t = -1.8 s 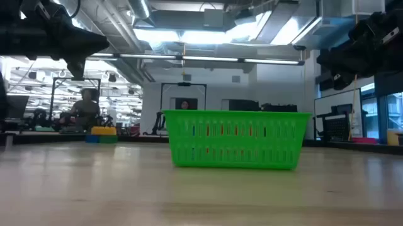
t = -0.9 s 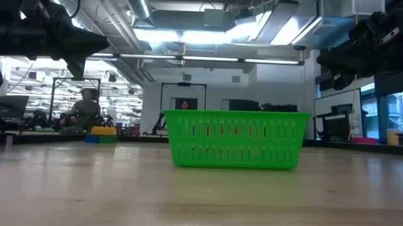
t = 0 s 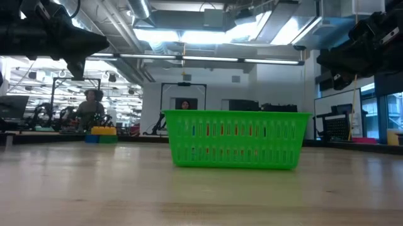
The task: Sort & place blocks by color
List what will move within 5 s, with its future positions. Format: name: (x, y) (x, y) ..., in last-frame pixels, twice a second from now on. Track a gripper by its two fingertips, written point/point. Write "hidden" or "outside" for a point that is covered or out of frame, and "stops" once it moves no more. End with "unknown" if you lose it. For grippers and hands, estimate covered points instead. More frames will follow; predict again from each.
robot's left gripper: (109, 44)/(107, 40) (109, 44)/(107, 40) (109, 44)/(107, 40) (109, 44)/(107, 40) (110, 46)/(109, 42) (109, 43)/(108, 39) outside outside outside (127, 54)/(135, 47) (101, 111)/(108, 112)

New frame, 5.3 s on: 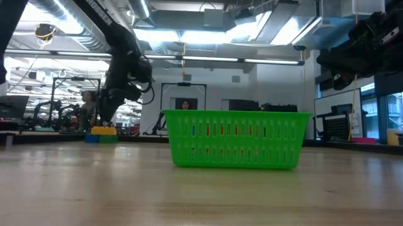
yellow block: (103, 131) (103, 131) (103, 131) (103, 131) (104, 130) (106, 126) (109, 122) (131, 87) (157, 38) (168, 6) (171, 1)
robot's left gripper: (105, 121)/(109, 122) (109, 122)/(109, 123) (106, 127)/(105, 128) (105, 131)/(103, 132) (106, 131)/(104, 132) (105, 131)/(103, 132) (105, 130)/(105, 130) (139, 83)/(141, 83) (156, 38)/(158, 34) outside outside

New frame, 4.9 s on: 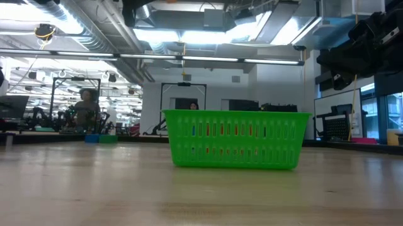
yellow block: (171, 1) hidden hidden hidden hidden hidden hidden hidden (194, 19) (217, 86) (213, 125)
robot's left gripper: outside outside outside outside outside outside outside outside (201, 18)/(199, 7) (224, 94)/(225, 88) (216, 126)/(215, 125)
robot's right gripper: (317, 59)/(316, 61) (317, 59)/(316, 61) (317, 55)/(315, 57) (317, 29)/(316, 32) (318, 24)/(317, 27) outside outside outside stops

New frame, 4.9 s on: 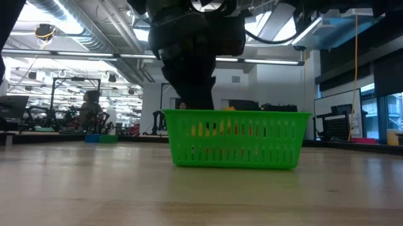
yellow block: (213, 125) (212, 126) (211, 125) (214, 139) (217, 154) stops
robot's left gripper: (216, 126)/(215, 124) (215, 126)/(214, 125) (215, 126)/(213, 125) (216, 127)/(214, 124) (224, 51)/(221, 39) outside outside outside outside outside outside
robot's right gripper: outside outside outside outside outside outside outside outside (273, 1)/(271, 18) outside/(285, 7) outside/(306, 10)

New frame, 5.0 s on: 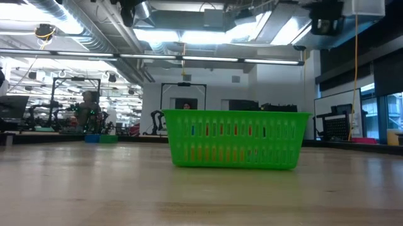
yellow block: hidden hidden hidden hidden hidden hidden hidden hidden (343, 26) (275, 12) (230, 2)
robot's left gripper: outside outside outside (162, 1)/(162, 1) (162, 1)/(162, 1) (162, 1)/(162, 1) (162, 1)/(162, 1) (162, 3)/(162, 3) (162, 4)/(162, 4) outside outside
robot's right gripper: outside/(306, 10) outside outside outside outside outside outside outside (387, 25)/(391, 42) outside/(236, 9) outside

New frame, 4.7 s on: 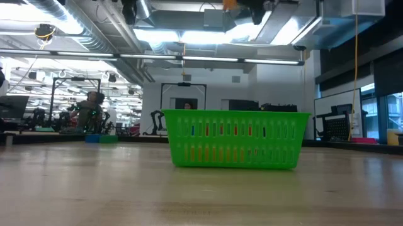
yellow block: (230, 3) (230, 2) (229, 2) (221, 7) (213, 57) (219, 94) (228, 106) (237, 119) (246, 130) (246, 143) (244, 152)
robot's right gripper: outside outside outside outside/(214, 3) (205, 53)/(203, 66) (205, 104)/(203, 112) (209, 109)/(206, 117) (228, 114)/(225, 121) (237, 127)/(235, 132) (238, 127)/(235, 133) (241, 117)/(235, 126)

